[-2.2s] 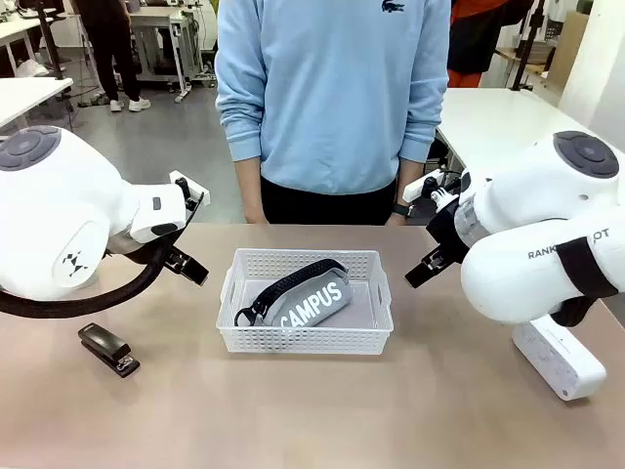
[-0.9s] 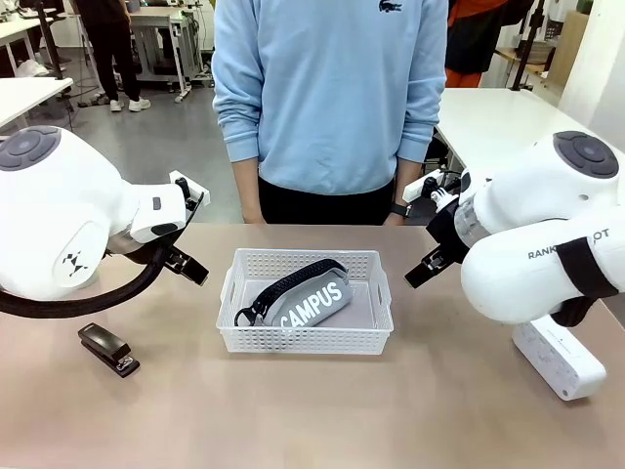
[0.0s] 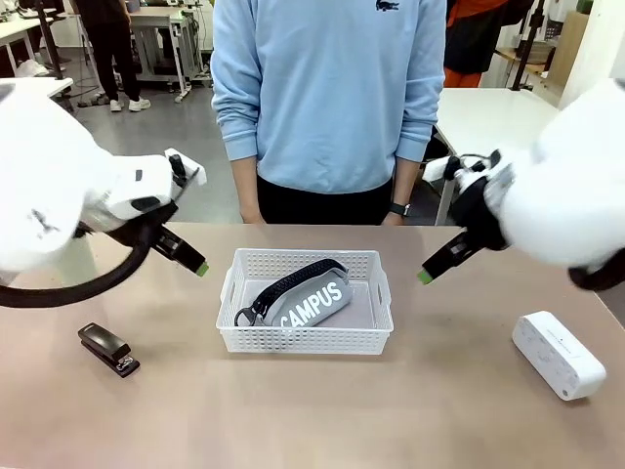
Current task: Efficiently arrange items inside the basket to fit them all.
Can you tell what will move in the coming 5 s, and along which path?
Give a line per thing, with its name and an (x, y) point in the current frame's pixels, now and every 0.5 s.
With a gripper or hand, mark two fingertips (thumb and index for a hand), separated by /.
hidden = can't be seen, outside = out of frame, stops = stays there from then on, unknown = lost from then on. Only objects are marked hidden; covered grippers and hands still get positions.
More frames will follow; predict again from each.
gray CAMPUS pencil pouch: (302, 297) (302, 297) (302, 297) (303, 281) (347, 289) stops
human hand on the left: (268, 236)/(260, 252) (268, 236)/(260, 252) (279, 233)/(265, 258) (280, 261)/(250, 286) (353, 268)/(334, 301) (363, 287)/(355, 319) (325, 273)/(318, 299) (279, 248)/(272, 268) (245, 234)/(238, 251) (239, 236)/(231, 252) (244, 236)/(237, 252)
human hand on the right: (378, 235)/(383, 251) (377, 234)/(382, 250) (344, 218)/(352, 235) (317, 227)/(324, 243) (340, 241)/(350, 256) (344, 251)/(358, 263) (347, 247)/(358, 259) (350, 238)/(358, 253) (358, 234)/(363, 250) (366, 234)/(372, 250) (366, 235)/(372, 251)
robot's left gripper: (203, 269)/(171, 248) (96, 206)/(76, 186) outside outside outside stops
robot's right gripper: (454, 259)/(423, 276) (563, 214)/(550, 212) outside outside outside outside outside outside outside outside/(588, 276) outside/(575, 275)

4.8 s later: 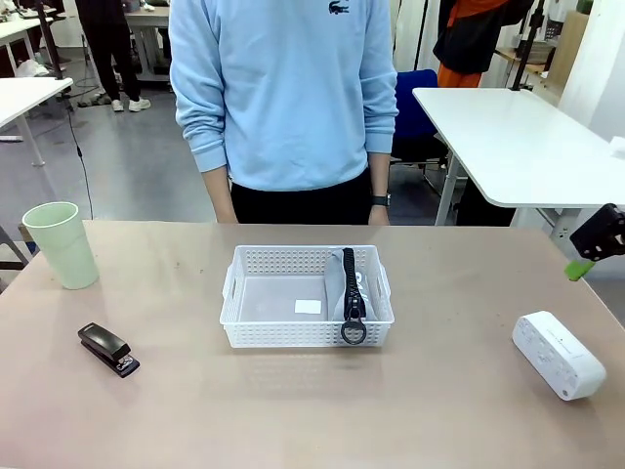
white rectangular speaker: (559, 355) (559, 355) (559, 355) (559, 355) (559, 355) (559, 355) (559, 355) (559, 355) (559, 354) (559, 348) (559, 342)
human hand on the left: (242, 236)/(234, 252) (247, 235)/(240, 252) (272, 235)/(264, 252) stops
human hand on the right: (366, 234)/(372, 250) (366, 235)/(372, 251) (378, 235)/(384, 251) (380, 234)/(386, 250) (379, 234)/(385, 250) (377, 233)/(383, 249) (378, 232)/(383, 248) (380, 230)/(386, 246) stops
robot's right gripper: outside/(576, 277) (615, 288)/(560, 279) (604, 311)/(552, 303) (600, 324)/(548, 317) (593, 320)/(547, 324) (590, 318)/(544, 323) (575, 340)/(531, 346) (573, 355)/(530, 363) (572, 358)/(532, 365) (566, 358)/(540, 363) (567, 354)/(541, 357)

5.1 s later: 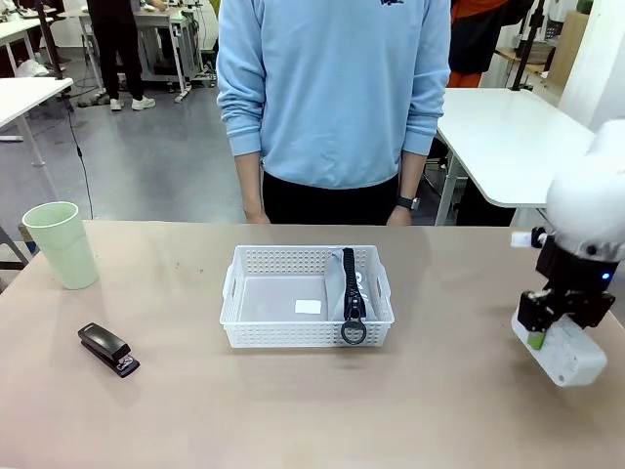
white rectangular speaker: (559, 341) (535, 316) (510, 290) (486, 265) (363, 263) (297, 271) (283, 285) (288, 290) stops
robot's right gripper: (564, 348)/(538, 349) (532, 305)/(510, 287) (516, 298)/(495, 276) (485, 279)/(468, 271) (356, 267)/(340, 271) (296, 267)/(280, 279) (285, 284)/(270, 298) (293, 286)/(277, 300) (294, 288)/(278, 301) (297, 289)/(279, 303) (301, 281)/(275, 302)

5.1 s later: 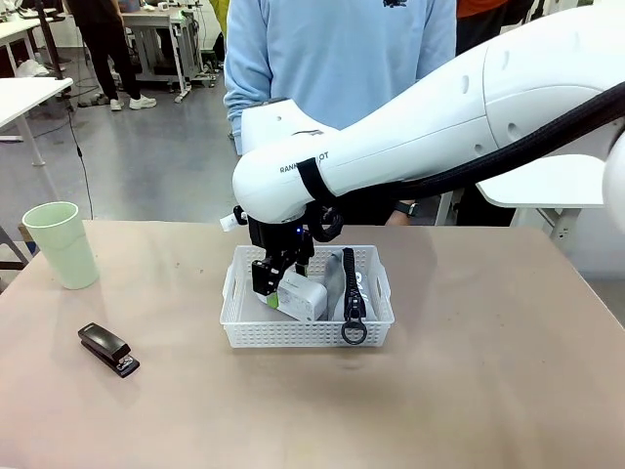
white rectangular speaker: (291, 292) (291, 292) (291, 292) (291, 292) (289, 301) (284, 320) stops
human hand on the left: (275, 235)/(268, 252) (278, 232)/(270, 248) (288, 209)/(282, 226) (295, 213)/(287, 233) (283, 270)/(271, 293) (274, 283)/(272, 304) (272, 215)/(269, 225) (244, 226)/(237, 241) (240, 235)/(232, 251) (235, 236)/(228, 252) (248, 236)/(240, 252)
human hand on the right: (382, 235)/(388, 251) (377, 232)/(383, 248) (361, 212)/(366, 225) (324, 218)/(323, 231) (291, 272)/(285, 292) (299, 285)/(297, 307) (328, 232)/(334, 242) (374, 224)/(380, 238) (362, 236)/(368, 251) (364, 237)/(370, 253) (372, 238)/(378, 254)
robot's left gripper: outside outside outside outside outside outside outside outside outside outside (23, 263)/(34, 221)
robot's right gripper: (301, 280)/(274, 302) (304, 223)/(273, 243) (390, 177)/(356, 168) (504, 188)/(489, 144) (502, 214)/(495, 168) (505, 208)/(497, 161) stops

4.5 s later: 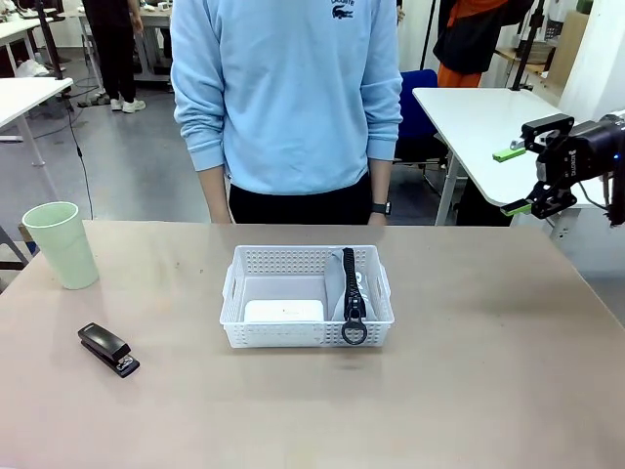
human hand on the left: (235, 236)/(228, 252) (248, 236)/(240, 252) (260, 236)/(252, 252) (270, 236)/(262, 252) stops
human hand on the right: (364, 237)/(370, 253) (372, 238)/(378, 254) (380, 240)/(385, 255) (387, 240)/(391, 256) stops
robot's left gripper: outside (23, 263)/(34, 221) (138, 312)/(137, 266) (147, 344)/(141, 305) (147, 340)/(141, 299) (143, 348)/(132, 313) (135, 333)/(112, 314) (123, 311)/(95, 293) (124, 317)/(97, 299) (102, 338)/(103, 304) (34, 348)/(84, 312)

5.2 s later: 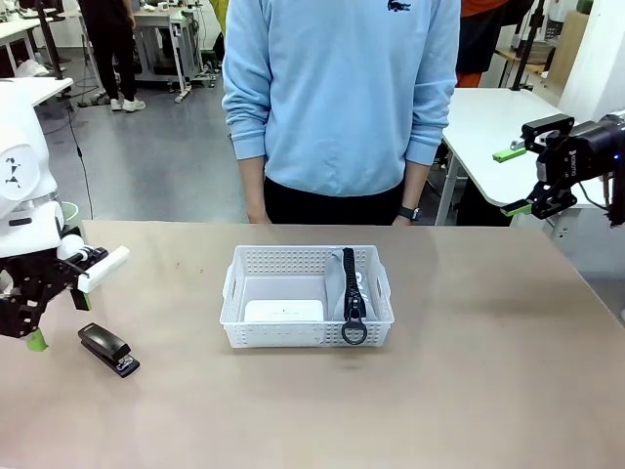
black stapler: (108, 350) (108, 350) (108, 350) (108, 350) (108, 350) (108, 350) (110, 346) (110, 345) (103, 322) (77, 297) (73, 289)
robot's left gripper: (38, 349)/(84, 312) (59, 354)/(108, 321) (81, 353)/(127, 319) (84, 368)/(127, 334) (87, 370)/(129, 337) (92, 368)/(130, 338) (98, 362)/(122, 344) (99, 359)/(119, 344) (94, 341)/(113, 325) (68, 317)/(86, 298) (64, 311)/(82, 293)

